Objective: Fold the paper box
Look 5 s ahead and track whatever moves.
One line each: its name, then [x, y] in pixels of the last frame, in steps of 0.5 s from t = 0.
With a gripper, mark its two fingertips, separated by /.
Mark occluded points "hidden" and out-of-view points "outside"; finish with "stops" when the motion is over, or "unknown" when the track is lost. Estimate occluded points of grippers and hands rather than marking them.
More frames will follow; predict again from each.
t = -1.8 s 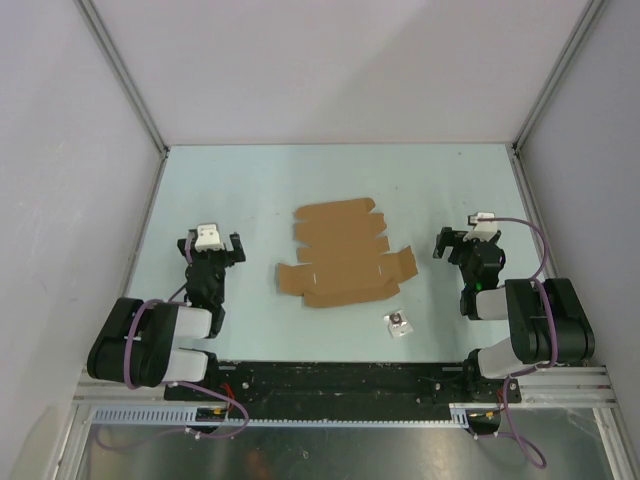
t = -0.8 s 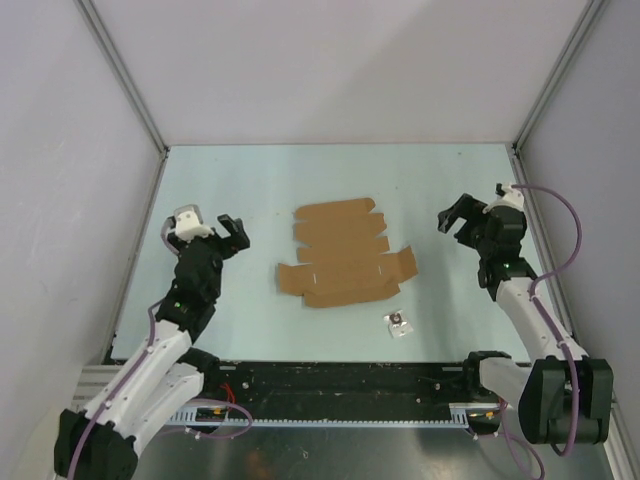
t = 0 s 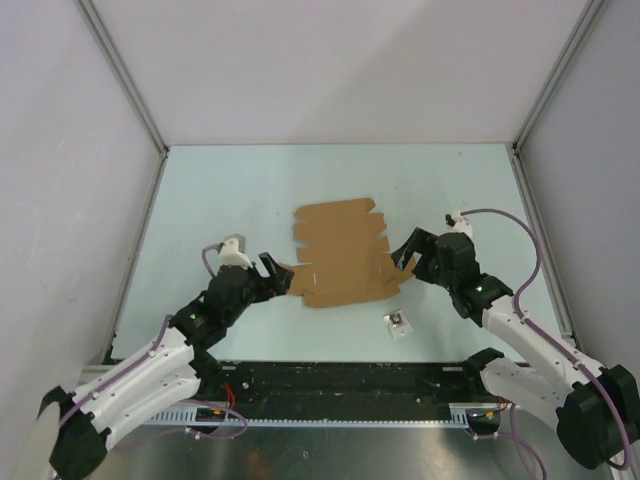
brown cardboard box blank: [344, 255] [344, 255] [344, 255] [344, 255] [344, 255] [344, 255] [341, 252] [337, 257] [333, 262] [330, 265] [326, 268]
robot's left gripper: [266, 278]/[291, 271] [284, 298]/[309, 291] [283, 298]/[307, 289] [283, 299]/[307, 291] [281, 302]/[306, 294] [280, 306]/[304, 297] [280, 304]/[304, 296] [279, 304]/[302, 295] [277, 307]/[300, 297] [279, 314]/[295, 301] [290, 310]/[297, 298]
robot's right gripper: [394, 254]/[422, 265] [394, 277]/[417, 290] [403, 272]/[426, 284] [400, 253]/[421, 258] [401, 255]/[417, 258] [405, 259]/[409, 259] [397, 260]/[397, 260] [388, 281]/[388, 281] [382, 292]/[382, 292] [376, 295]/[376, 295] [372, 299]/[372, 299]

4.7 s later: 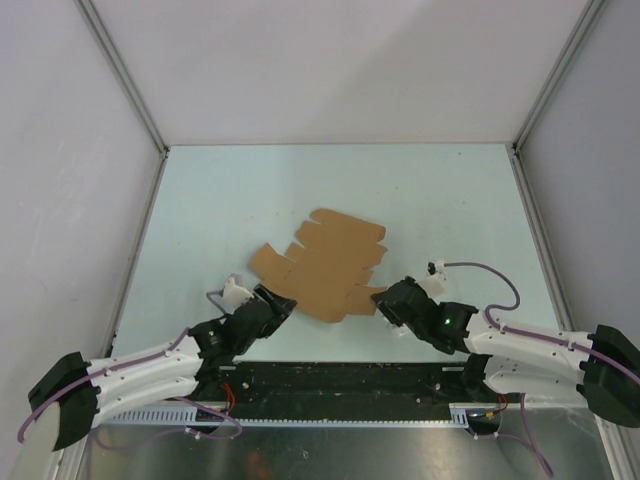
brown cardboard box blank: [328, 266] [324, 270] [325, 271] [324, 261] [323, 257] [321, 260] [316, 264] [313, 277] [313, 286] stops
robot's left gripper: [283, 313]/[294, 301] [294, 307]/[299, 299] [296, 301]/[296, 301] [290, 283]/[290, 283] [291, 256]/[291, 256] [297, 221]/[297, 221] [282, 233]/[282, 233] [299, 238]/[299, 238] [309, 243]/[309, 243] [314, 240]/[316, 245] [282, 201]/[306, 217]
robot's right gripper: [374, 297]/[374, 297] [371, 299]/[371, 299] [366, 294]/[376, 304] [378, 286]/[396, 296] [383, 283]/[404, 289] [389, 282]/[411, 287] [388, 285]/[409, 289] [387, 286]/[409, 289] [388, 279]/[409, 279] [391, 265]/[413, 263] [377, 242]/[399, 235]

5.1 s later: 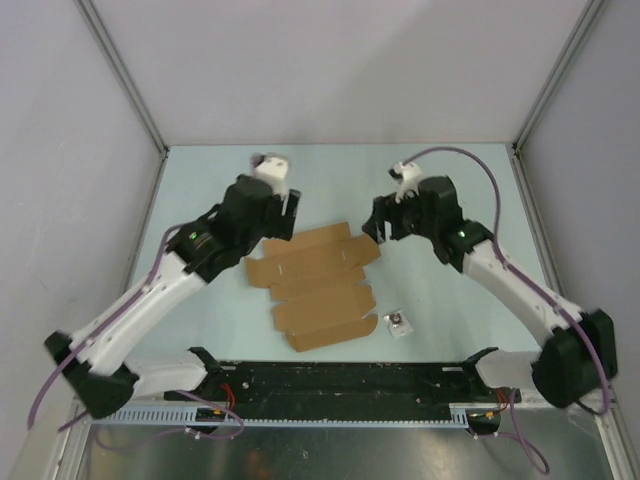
robot's left gripper: [264, 207]/[293, 215] [251, 259]/[277, 256] [251, 263]/[277, 259] [250, 264]/[277, 261] [249, 265]/[275, 261] [248, 266]/[274, 263] [246, 267]/[272, 263] [245, 267]/[272, 264] [243, 267]/[270, 263] stops
robot's right gripper: [364, 227]/[385, 218] [324, 210]/[336, 193] [312, 222]/[319, 206] [311, 239]/[316, 223] [316, 241]/[320, 229] [322, 242]/[322, 240] [337, 242]/[337, 242] [332, 250]/[338, 244] [327, 244]/[332, 238] [330, 247]/[332, 244] [327, 251]/[329, 249]

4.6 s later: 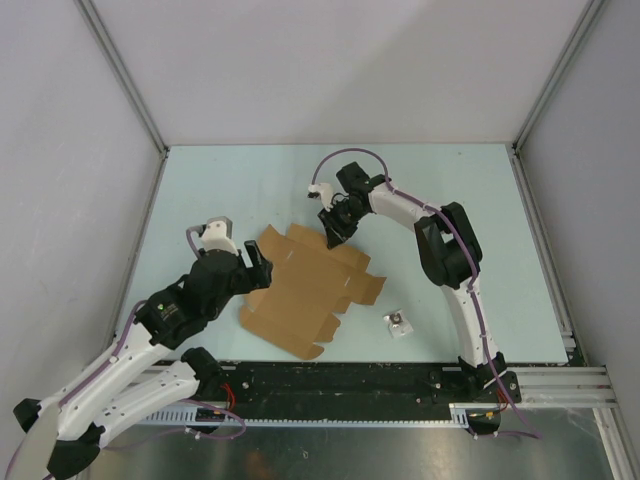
brown cardboard box blank: [307, 289] [307, 289] [308, 287] [308, 286] [307, 281] [316, 291] [321, 302] stops
robot's left gripper: [240, 267]/[269, 263] [239, 267]/[268, 262] [236, 266]/[266, 261] [236, 266]/[266, 261] [236, 265]/[265, 260] [253, 231]/[270, 230] [266, 225]/[274, 224] [264, 225]/[268, 224] [284, 223]/[284, 223] [293, 227]/[293, 227] [299, 241]/[299, 241]
robot's right gripper: [329, 248]/[332, 245] [327, 251]/[328, 250] [328, 250]/[329, 248] [326, 249]/[330, 245] [328, 244]/[328, 244] [337, 250]/[337, 250] [341, 263]/[341, 263] [340, 254]/[340, 254] [338, 257]/[338, 257] stops

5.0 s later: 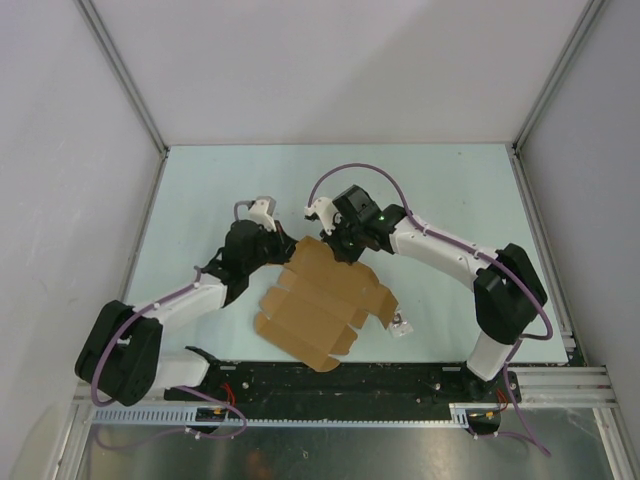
robot's left gripper: [299, 243]/[299, 243] [308, 248]/[308, 248] [310, 250]/[310, 250] [289, 253]/[289, 253] [275, 269]/[275, 269] [270, 277]/[270, 277] [278, 273]/[278, 273] [285, 270]/[285, 270] [293, 269]/[293, 269] [302, 278]/[302, 278] [304, 276]/[304, 276]

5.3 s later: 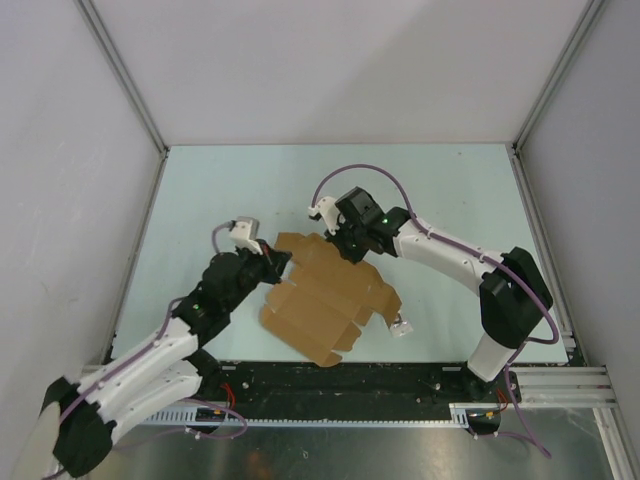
brown cardboard box blank: [326, 297] [325, 291] [330, 290] [337, 293] stops
robot's left gripper: [290, 252]/[290, 252] [253, 245]/[253, 245] [237, 231]/[237, 231] [259, 228]/[259, 228] [278, 227]/[278, 227] [294, 229]/[294, 229] [296, 244]/[296, 244] [301, 248]/[301, 248] [304, 254]/[304, 254] [305, 260]/[305, 260] [307, 264]/[307, 264]
robot's right gripper: [343, 256]/[343, 256] [341, 249]/[341, 249] [346, 245]/[346, 245] [350, 243]/[350, 243] [348, 239]/[348, 239] [345, 240]/[345, 240] [346, 240]/[346, 240] [346, 245]/[346, 245] stops

